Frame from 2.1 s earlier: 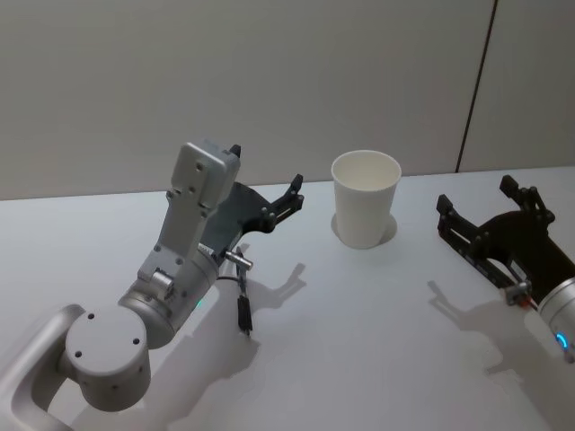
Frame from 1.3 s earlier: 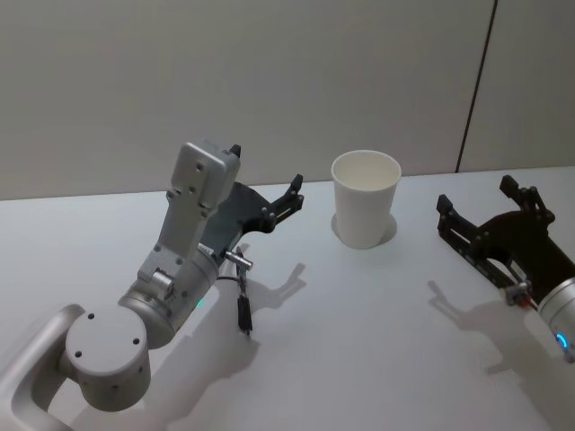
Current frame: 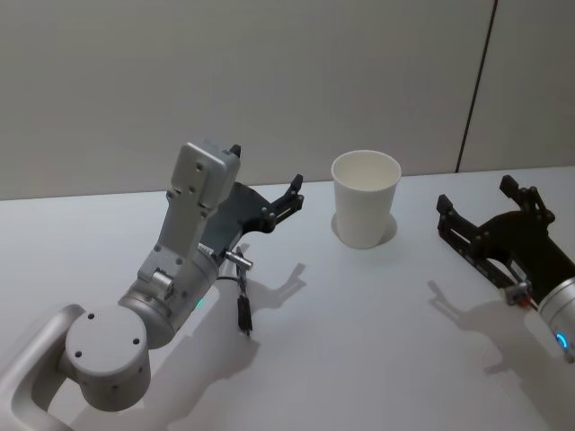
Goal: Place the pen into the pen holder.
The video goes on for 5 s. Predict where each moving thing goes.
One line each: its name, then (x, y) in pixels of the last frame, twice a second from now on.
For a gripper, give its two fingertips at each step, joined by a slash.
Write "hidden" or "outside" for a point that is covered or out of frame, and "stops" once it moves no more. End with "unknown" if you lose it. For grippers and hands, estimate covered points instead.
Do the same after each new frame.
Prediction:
robot's right gripper: (442, 199)/(503, 180) (442, 199)/(503, 180) (442, 199)/(503, 180) (442, 199)/(503, 180) (441, 194)/(502, 174) (466, 170)/(527, 148) (491, 175)/(549, 150) (470, 190)/(524, 166) (454, 206)/(504, 182) (446, 227)/(495, 204) (444, 238)/(492, 216)

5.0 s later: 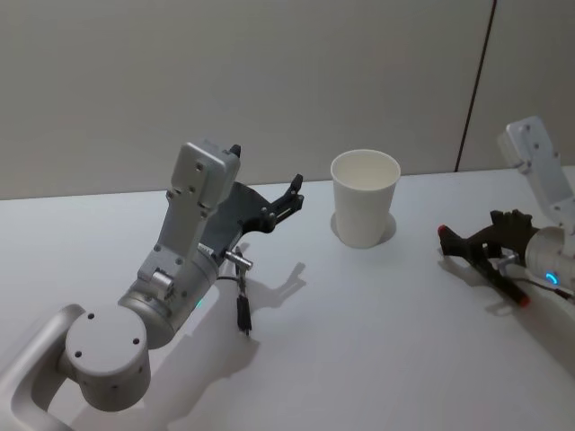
black marker with red ends: (483, 266) (483, 266) (483, 266) (483, 266) (483, 266) (482, 266) (482, 267) (479, 268) (477, 266) (478, 258) (479, 249)
robot's right gripper: (444, 238)/(492, 216) (442, 241)/(490, 219) (433, 243)/(481, 223) (428, 245)/(476, 226) (428, 247)/(476, 228) (432, 247)/(471, 230) (443, 242)/(460, 235) (448, 241)/(457, 237) (449, 241)/(457, 237) (449, 241)/(457, 237) (451, 227)/(459, 223)

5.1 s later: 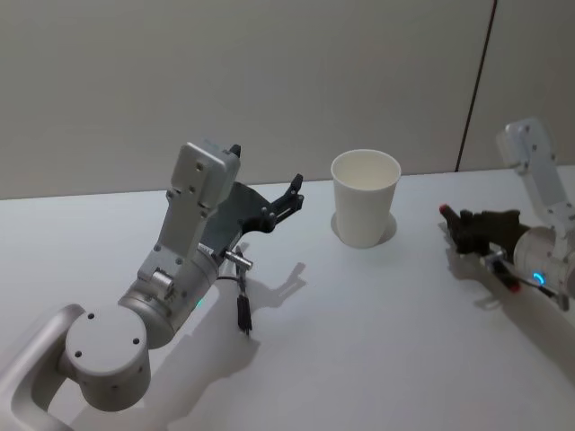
black marker with red ends: (479, 248) (477, 178) (476, 108) (437, 63) (390, 24) (367, 0) (373, 9) (367, 36) (363, 65) (359, 88) (355, 110)
robot's right gripper: (452, 219)/(460, 215) (456, 153)/(466, 149) (455, 72)/(465, 68) outside outside outside outside outside (346, 30)/(356, 25) (336, 53)/(346, 49) (333, 74)/(342, 69)

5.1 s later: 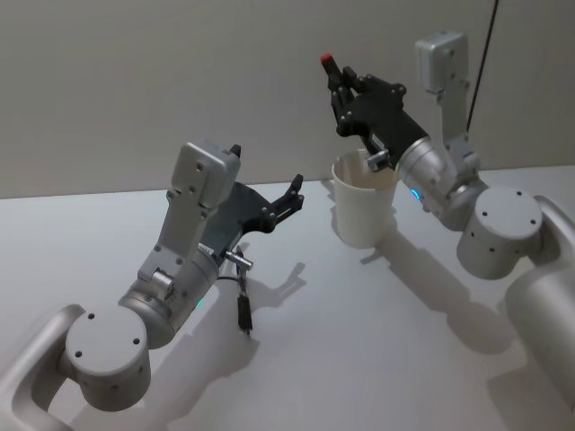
black marker with red ends: (354, 115) (356, 145) (358, 175) (360, 198) stops
robot's left gripper: (238, 151)/(296, 181) (238, 151)/(296, 181) (238, 151)/(296, 181) (238, 151)/(296, 181) (238, 151)/(296, 181) (238, 151)/(296, 181) (238, 154)/(296, 183) (242, 187)/(297, 217) (227, 225)/(282, 249) (197, 250)/(256, 266) (212, 258)/(271, 277)
robot's right gripper: (334, 78)/(343, 73) (343, 93)/(352, 88) (337, 100)/(361, 89) (327, 107)/(374, 85) (366, 89)/(421, 63) (458, 92)/(520, 68) (519, 101)/outside (537, 103)/outside (542, 103)/outside stops

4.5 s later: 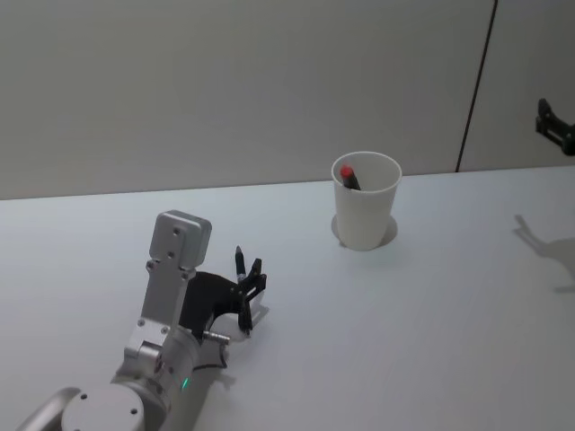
robot's left gripper: (197, 250)/(256, 266) (212, 258)/(271, 277) (232, 256)/(290, 278) (225, 256)/(284, 272) (215, 261)/(276, 272) (222, 269)/(282, 280) (225, 277)/(284, 289) (221, 279)/(279, 290) (218, 283)/(276, 292) (220, 284)/(276, 293) (232, 286)/(264, 291)

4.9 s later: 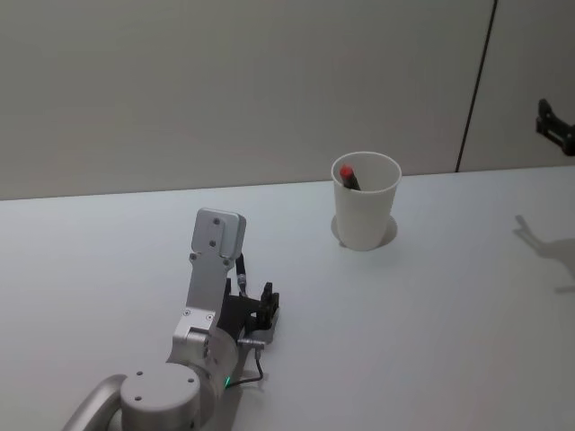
robot's left gripper: (229, 286)/(267, 291) (242, 289)/(253, 290) (244, 289)/(250, 290) (246, 290)/(248, 290) (239, 290)/(257, 292) (226, 286)/(270, 292) (225, 285)/(272, 292) (238, 287)/(257, 290) (245, 289)/(250, 290) (246, 290)/(248, 290) (239, 290)/(258, 293)

